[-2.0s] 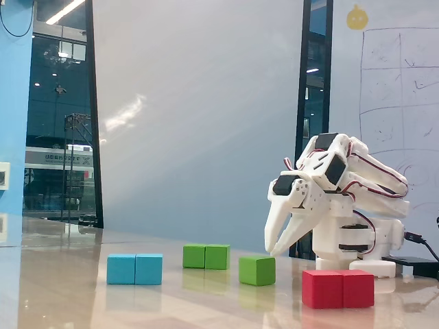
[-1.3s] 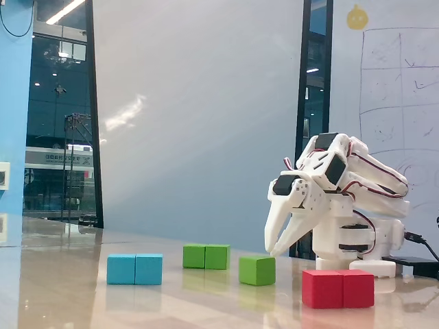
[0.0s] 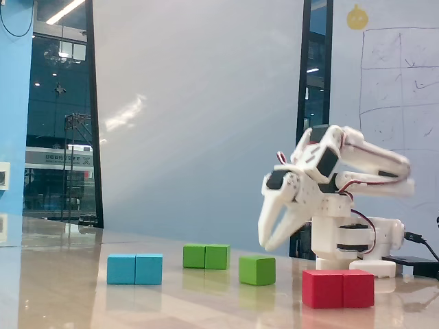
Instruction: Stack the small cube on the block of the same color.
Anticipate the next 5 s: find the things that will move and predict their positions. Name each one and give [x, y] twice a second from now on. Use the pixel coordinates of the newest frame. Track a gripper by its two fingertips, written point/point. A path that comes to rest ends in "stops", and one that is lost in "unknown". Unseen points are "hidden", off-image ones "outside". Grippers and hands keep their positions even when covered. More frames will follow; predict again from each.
small green cube: [257, 271] [257, 271] [257, 271] [257, 271] [257, 271] [257, 271] [257, 271] [257, 271] [261, 269] [257, 267] [212, 235]
gripper: [265, 247]/[265, 247] [231, 193]/[231, 193] [260, 226]/[260, 226] [264, 236]/[264, 236] [265, 241]/[241, 242] [270, 252]/[237, 256] [271, 274]/[238, 282] [270, 275]/[238, 283] [270, 275]/[253, 279] [266, 274]/[249, 277] [183, 208]/[163, 200]

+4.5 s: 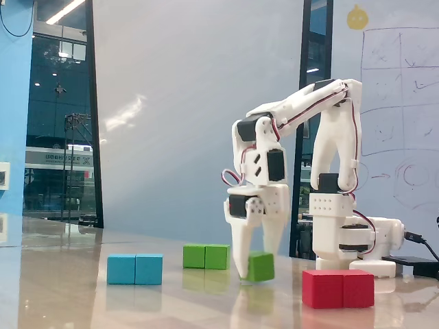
small green cube: [257, 267] [212, 235] [167, 203] [174, 218] [193, 221] [198, 229] [200, 232] stops
gripper: [266, 274]/[249, 277] [183, 208]/[163, 200] [174, 211]/[156, 205] [181, 225]/[164, 221] [202, 227]/[184, 226] [208, 232]/[190, 233] [211, 238]/[193, 239] [212, 239]/[194, 241] [212, 236]/[166, 242] [210, 236]/[156, 243] [208, 224]/[151, 225]

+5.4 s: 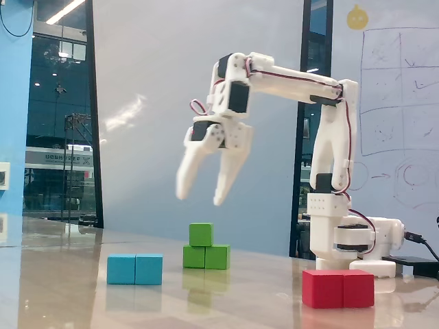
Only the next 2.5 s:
gripper: [213, 207]/[181, 201] [246, 225]/[246, 225] [252, 254]/[252, 254] [261, 247]/[261, 247] [270, 252]/[270, 252] [270, 252]/[270, 252]

